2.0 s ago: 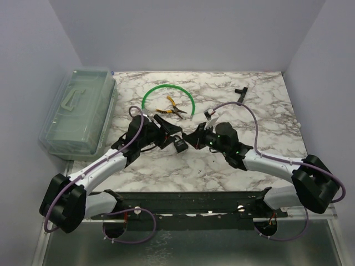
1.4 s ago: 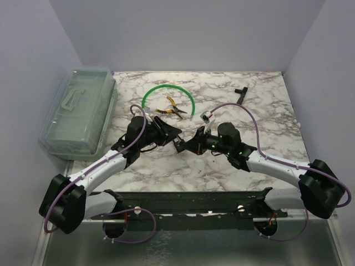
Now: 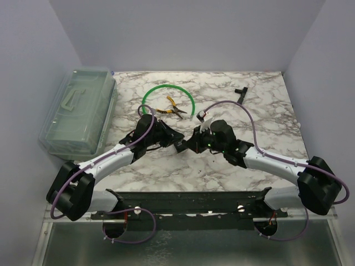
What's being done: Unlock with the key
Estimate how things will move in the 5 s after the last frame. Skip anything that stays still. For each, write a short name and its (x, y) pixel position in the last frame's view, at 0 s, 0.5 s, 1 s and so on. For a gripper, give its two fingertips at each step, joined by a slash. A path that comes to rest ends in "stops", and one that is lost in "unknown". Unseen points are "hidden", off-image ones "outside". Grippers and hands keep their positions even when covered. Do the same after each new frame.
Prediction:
small key with black head: (184, 140) (182, 137) (180, 135) (177, 132) (176, 131) (177, 131) (179, 132) (181, 132) (182, 132) (185, 132) (201, 137)
robot's left gripper: (183, 136)/(183, 136) (181, 132)/(182, 132) (178, 130)/(178, 129) (174, 124)/(174, 124) (173, 123)/(173, 122) (174, 123)/(174, 123) (176, 125)/(177, 125) (178, 125)/(178, 125) (179, 126)/(179, 126) (176, 130)/(182, 122) (169, 134)/(182, 126)
robot's right gripper: (185, 143)/(185, 143) (181, 142)/(189, 138) (179, 135)/(187, 134) (181, 132)/(184, 136) (179, 133)/(180, 136) (178, 135)/(180, 136) (180, 134)/(185, 132) (179, 136)/(183, 134) (181, 134)/(182, 134) (184, 134)/(184, 134) (202, 140)/(202, 140)

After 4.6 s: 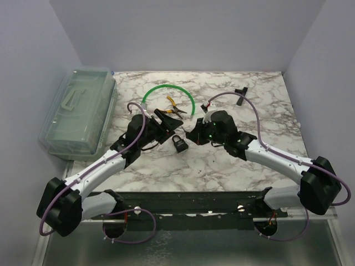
black padlock: (180, 144) (180, 144) (180, 144) (180, 144) (180, 144) (180, 144) (178, 139) (176, 136) (175, 139) stops
small key with black head: (186, 132) (203, 138) (210, 142) (211, 143) (211, 143) (211, 143) (208, 138) (202, 135) (190, 146) (187, 149) (185, 150)
robot's left gripper: (174, 131)/(182, 122) (168, 139)/(181, 131) (173, 145)/(187, 139) (172, 146)/(186, 141) (175, 148)/(186, 144) (175, 148)/(185, 144) (177, 147)/(187, 142) (175, 140)/(183, 132) (175, 142)/(183, 135) stops
robot's right gripper: (188, 136)/(188, 136) (205, 140)/(205, 140) (211, 146)/(211, 146) (212, 146)/(212, 146) (212, 147)/(212, 147) (212, 146)/(212, 146) (210, 145)/(210, 145) (204, 139)/(204, 139) (192, 150)/(192, 150) (188, 153)/(188, 153) (186, 155)/(187, 155)

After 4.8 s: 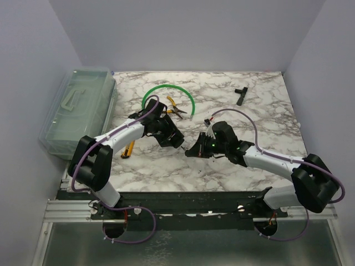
small key with black head: (186, 151) (185, 150) (184, 149) (184, 148) (184, 147) (184, 147) (184, 147) (185, 146) (184, 146) stops
robot's right gripper: (187, 155)/(187, 155) (185, 154)/(186, 154) (185, 152)/(185, 152) (185, 151)/(185, 151) (185, 149)/(185, 149) (185, 148)/(185, 148) (185, 148)/(185, 148) (185, 147)/(185, 147) (185, 146)/(185, 146) stops

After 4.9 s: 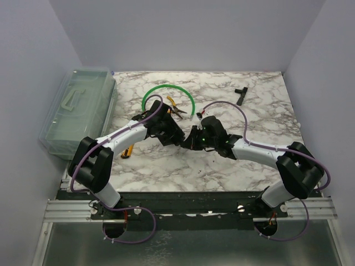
black padlock: (176, 138) (174, 137) (171, 137) (170, 136) (170, 133) (169, 128) (168, 122) (167, 119) (170, 126) (174, 130) (175, 130)
small key with black head: (183, 144) (180, 144) (178, 144) (177, 143) (176, 140) (175, 136) (173, 132) (173, 131) (176, 138) (180, 140) hidden
robot's left gripper: (176, 142)/(184, 134) (175, 142)/(183, 135) (172, 141)/(179, 133) (171, 140)/(178, 132) (170, 136)/(177, 129) (169, 131)/(176, 124) (169, 127)/(175, 120) (168, 124)/(174, 118) (171, 133)/(177, 127) (174, 135)/(180, 127) (176, 134)/(181, 126)
robot's right gripper: (183, 144)/(183, 144) (181, 145)/(182, 145) (178, 144)/(178, 144) (177, 144)/(177, 144) (175, 141)/(176, 141) (174, 137)/(174, 137) (173, 134)/(173, 134) (173, 132)/(173, 132) (177, 135)/(181, 133) (178, 137)/(185, 133) (174, 134)/(183, 132)

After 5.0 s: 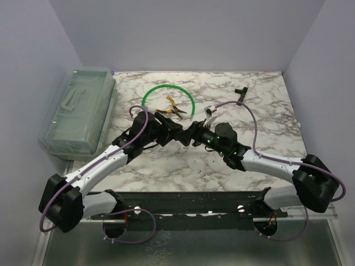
black padlock: (175, 130) (176, 131) (177, 131) (178, 132) (180, 136) (177, 141) (176, 143) (173, 146) (171, 149) (168, 151) (166, 150)
robot's left gripper: (176, 134)/(181, 126) (176, 134)/(181, 125) (177, 134)/(181, 125) (174, 134)/(181, 121) (167, 134)/(173, 125) (168, 133)/(172, 126) (169, 133)/(172, 128) (168, 132)/(171, 128) (170, 133)/(174, 127) (171, 131)/(172, 129) (169, 130)/(169, 129)
robot's right gripper: (174, 134)/(183, 132) (173, 132)/(181, 131) (174, 130)/(178, 129) (177, 131)/(182, 131) (179, 140)/(182, 139) (177, 144)/(180, 142) (175, 146)/(178, 144) (172, 147)/(175, 145) (169, 154)/(171, 151) (168, 153)/(170, 151) (166, 153)/(167, 152)

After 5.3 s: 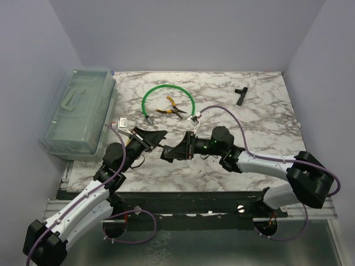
black padlock: (165, 150) (167, 147) (168, 145) (168, 143) (168, 142) (168, 142) (168, 143) (167, 144) (167, 145) (179, 138) (197, 127)
robot's left gripper: (165, 132)/(166, 131) (164, 133)/(169, 133) (165, 135)/(172, 134) (165, 136)/(171, 135) (166, 137)/(169, 137) (166, 137)/(168, 137) (163, 134)/(165, 133) (162, 137)/(163, 137) (161, 136)/(166, 139) (156, 140)/(163, 140) (139, 134)/(151, 131)
robot's right gripper: (166, 154)/(167, 153) (168, 150)/(169, 150) (168, 148)/(170, 148) (169, 147)/(170, 147) (168, 146)/(170, 146) (168, 147)/(169, 147) (168, 149)/(168, 149) (168, 151)/(168, 150) (168, 151)/(168, 151) (175, 142)/(177, 142) (200, 129)/(203, 130)

